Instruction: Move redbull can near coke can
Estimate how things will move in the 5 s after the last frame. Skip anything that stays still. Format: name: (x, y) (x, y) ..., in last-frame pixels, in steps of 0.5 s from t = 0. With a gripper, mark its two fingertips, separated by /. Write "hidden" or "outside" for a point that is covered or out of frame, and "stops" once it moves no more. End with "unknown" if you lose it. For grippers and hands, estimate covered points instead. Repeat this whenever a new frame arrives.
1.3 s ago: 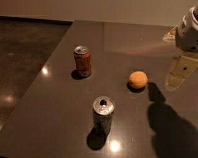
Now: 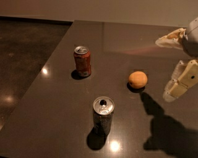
silver and blue Red Bull can: (103, 116) (103, 116) (103, 116) (103, 116) (103, 116) (103, 116) (102, 116) (104, 96) (102, 80) (96, 75) (91, 73)
robot gripper: (156, 43)/(166, 100) (138, 51)/(147, 118) (123, 61)/(130, 131) (111, 70)/(117, 141) (104, 78)/(109, 144) (97, 90)/(100, 136) (93, 98)/(94, 123) (94, 79)/(95, 99) (93, 64)/(93, 79) (87, 59)/(85, 71) (83, 56)/(80, 68)

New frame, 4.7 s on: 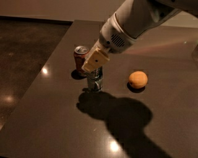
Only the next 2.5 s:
silver and blue Red Bull can: (94, 73) (90, 72) (86, 71) stops
robot gripper: (86, 57)/(83, 69) (82, 56)/(79, 68) (78, 56)/(75, 66) (77, 58)/(74, 69) stops

